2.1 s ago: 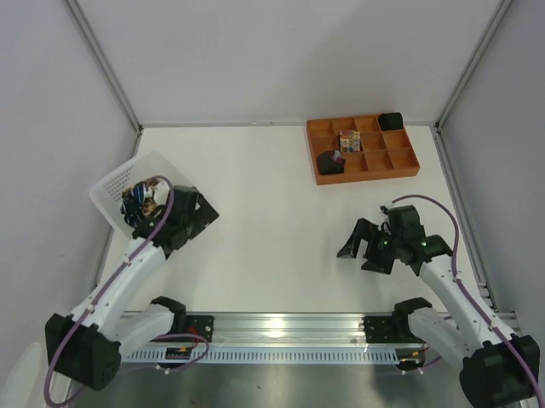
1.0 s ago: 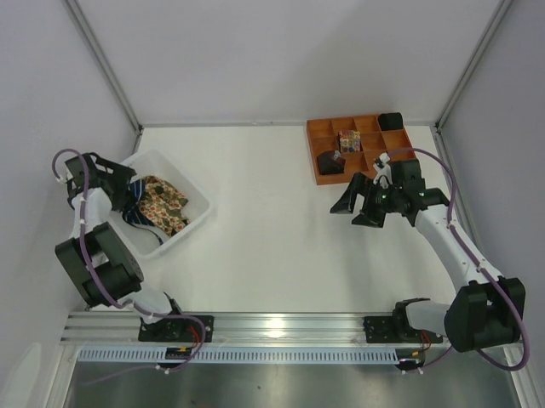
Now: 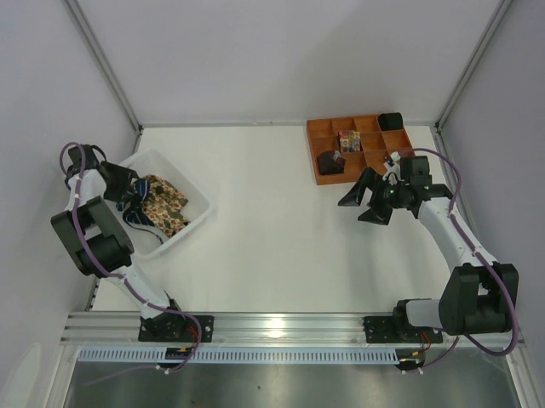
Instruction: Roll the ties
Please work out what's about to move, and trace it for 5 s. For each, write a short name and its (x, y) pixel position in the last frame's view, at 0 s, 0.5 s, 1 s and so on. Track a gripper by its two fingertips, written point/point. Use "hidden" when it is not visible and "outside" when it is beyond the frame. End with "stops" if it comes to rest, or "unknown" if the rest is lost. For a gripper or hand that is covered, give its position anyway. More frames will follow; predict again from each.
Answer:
navy striped tie: (136, 207) (137, 208) (198, 157) (265, 260) (290, 298) (290, 298) (285, 293) (278, 285) (257, 255) (270, 223) (304, 223)
robot's left gripper: (134, 196)/(139, 180) (138, 188)/(138, 188) (222, 136)/(222, 136) (241, 268)/(260, 268) (215, 238)/(238, 235) (181, 237)/(207, 230) (169, 250)/(195, 241) (165, 253)/(193, 244) (175, 217)/(208, 213) (217, 203)/(247, 207) (266, 204)/(290, 210)
robot's right gripper: (340, 203)/(358, 217) (342, 204)/(361, 218) (343, 201)/(364, 213) (341, 205)/(363, 219) (290, 269)/(306, 267) (275, 298)/(286, 290) (267, 299)/(277, 289) (270, 291)/(270, 291) (257, 229)/(257, 229) (297, 204)/(297, 204) (348, 213)/(348, 215)

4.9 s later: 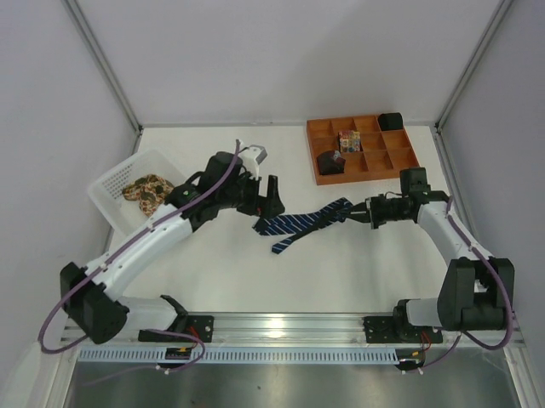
navy striped tie: (302, 223) (315, 223) (315, 223) (315, 223) (315, 225) (311, 230) (301, 240) (297, 245) (296, 246) (297, 246) (297, 242)
robot's left gripper: (258, 201)/(283, 208) (283, 212)/(300, 214) (289, 219)/(298, 219) (283, 233)/(291, 232) (280, 235)/(288, 235) (278, 240)/(286, 240) (265, 257)/(279, 256) (267, 262)/(282, 263) (269, 262)/(269, 262) (268, 247)/(268, 247) (249, 240)/(264, 244)
robot's right gripper: (338, 214)/(338, 214) (380, 171)/(390, 191) (360, 218)/(367, 220) (365, 227)/(371, 229) (377, 218)/(389, 224) (361, 201)/(377, 206) (353, 213)/(365, 216) (350, 223)/(362, 229) (350, 226)/(363, 233) stops

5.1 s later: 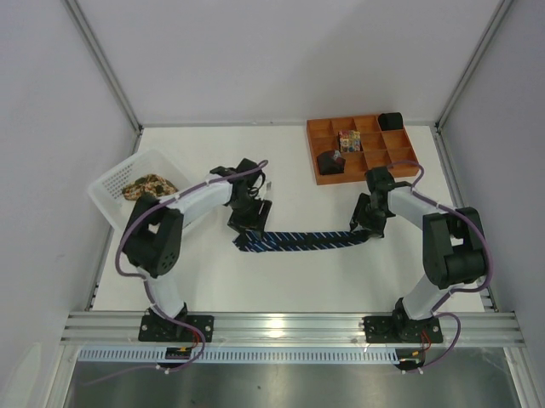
navy striped tie: (297, 241) (300, 243) (299, 241) (298, 241) (298, 241) (297, 241) (294, 241) (289, 241) (287, 243) (283, 244) (280, 245)
robot's left gripper: (246, 235)/(262, 238) (266, 243)/(275, 243) (270, 229)/(284, 230) (335, 243)/(336, 243) (346, 240)/(346, 240) (343, 240)/(343, 240) (339, 240)/(339, 240) (337, 239)/(337, 239) stops
robot's right gripper: (353, 230)/(366, 236) (352, 220)/(369, 226) (370, 227)/(388, 240) (369, 232)/(382, 244) (367, 233)/(378, 243) (366, 230)/(376, 240) (364, 229)/(372, 238) (363, 227)/(368, 233) (363, 226)/(366, 229) (355, 223)/(359, 225) (340, 222)/(346, 223)

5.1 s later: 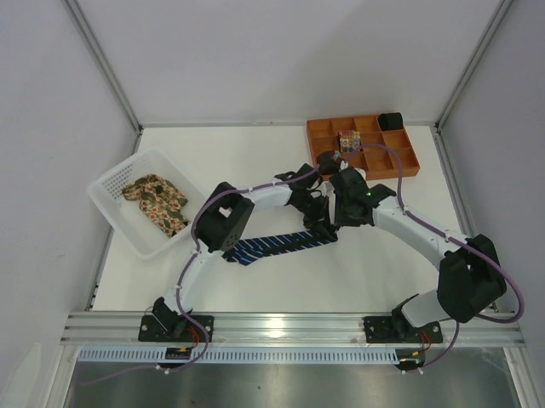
navy striped tie: (279, 245) (277, 246) (272, 246) (265, 248) (260, 250) (260, 251) (259, 251) stops
robot's left gripper: (333, 238)/(333, 238) (327, 244)/(329, 243) (305, 239)/(313, 235) (286, 243)/(289, 242) (286, 246)/(288, 245) (285, 246)/(287, 245) (285, 246)/(287, 245) (284, 247)/(286, 246) (281, 247)/(283, 246) (275, 244)/(279, 243) (275, 236)/(278, 236)
robot's right gripper: (340, 222)/(345, 222) (344, 220)/(350, 220) (343, 221)/(348, 221) (333, 226)/(338, 225) (316, 224)/(321, 222) (300, 235)/(305, 233) (290, 248)/(306, 242) (289, 233)/(304, 232) (295, 240)/(301, 242) (295, 250)/(300, 252) (296, 244)/(305, 247)

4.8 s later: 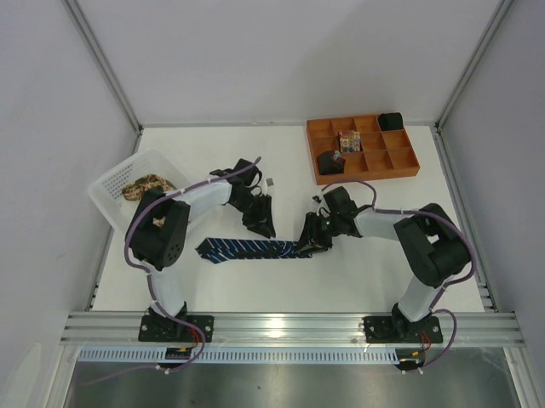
robot's left gripper: (271, 236)/(275, 236) (286, 243)/(288, 242) (286, 248)/(289, 247) (285, 254)/(288, 253) (283, 257)/(285, 256) (290, 241)/(293, 240) stops
robot's right gripper: (295, 250)/(301, 252) (311, 239)/(323, 244) (309, 247)/(319, 253) (306, 247)/(311, 251) (309, 250)/(309, 250) (311, 249)/(311, 249) (313, 249)/(313, 249) (309, 239)/(317, 242) (311, 241)/(311, 241) (307, 234)/(319, 237) (310, 248)/(319, 251)

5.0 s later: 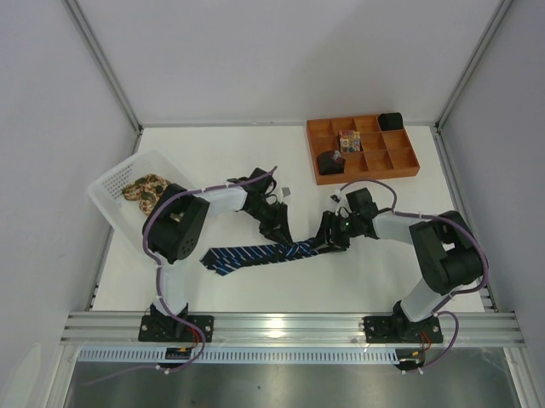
navy striped tie: (260, 255) (265, 256) (276, 257) (281, 259) (286, 260) (282, 261) (277, 260) (274, 255) (273, 254) (271, 256) (270, 258)
robot's left gripper: (290, 246)/(292, 245) (290, 248)/(293, 247) (293, 244)/(298, 243) (299, 256)/(302, 255) (312, 257)/(314, 256) (311, 260)/(313, 259) (307, 261)/(308, 261) (296, 262)/(301, 260) (285, 259)/(287, 259) (275, 261)/(276, 261) (276, 263)/(277, 263)
robot's right gripper: (310, 248)/(318, 251) (314, 248)/(314, 248) (331, 248)/(331, 248) (339, 240)/(339, 240) (337, 242)/(337, 242) (321, 243)/(321, 243) (304, 246)/(304, 246) (295, 256)/(295, 256) (293, 253)/(293, 253) (289, 254)/(289, 254) (284, 259)/(288, 259)

